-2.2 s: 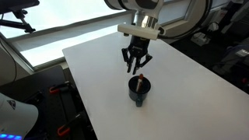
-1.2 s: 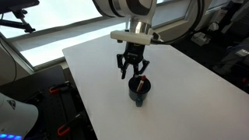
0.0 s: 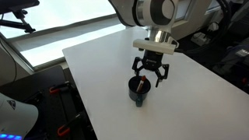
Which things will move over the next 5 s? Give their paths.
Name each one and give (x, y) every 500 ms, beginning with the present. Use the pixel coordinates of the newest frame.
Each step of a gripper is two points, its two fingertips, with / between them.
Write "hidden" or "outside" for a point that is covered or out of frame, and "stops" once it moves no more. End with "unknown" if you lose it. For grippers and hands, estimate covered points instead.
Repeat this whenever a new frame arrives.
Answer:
white marker with red cap: (140, 85) (139, 86) (137, 86) (135, 85) stops
dark teal mug: (139, 90) (138, 90) (135, 89) stops
gripper: (156, 86)/(137, 80) (149, 86)/(135, 82) (148, 86)/(137, 82) (150, 85)/(133, 79) (145, 84)/(133, 80) (145, 83)/(131, 78) (145, 78)/(129, 71) (146, 77)/(128, 69) (144, 80)/(127, 72) (147, 84)/(130, 77) (148, 88)/(132, 81)

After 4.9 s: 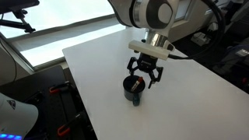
white marker with red cap: (135, 86) (134, 86) (132, 84) (132, 85) (133, 85) (133, 85) (134, 85) (134, 83) (136, 75) (135, 68) (133, 69)
gripper: (149, 87)/(131, 80) (144, 88)/(135, 84) (145, 87)/(134, 83) (147, 82)/(130, 75) (142, 80)/(131, 76) (139, 79)/(134, 78) (138, 79)/(135, 78) (139, 78)/(135, 77) (140, 66)/(136, 65) (139, 56)/(135, 55) (133, 59)/(129, 59)

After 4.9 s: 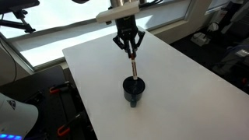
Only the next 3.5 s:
white marker with red cap: (134, 67) (130, 74) (134, 70) (136, 65) (139, 66) (142, 72) (145, 78) (143, 81)
gripper: (135, 56)/(131, 57) (130, 65)/(126, 66) (134, 63)/(131, 64) (135, 59)/(132, 60) (135, 60)/(133, 61) (139, 67)/(137, 68) (142, 73)/(140, 74) (145, 76)/(136, 77)

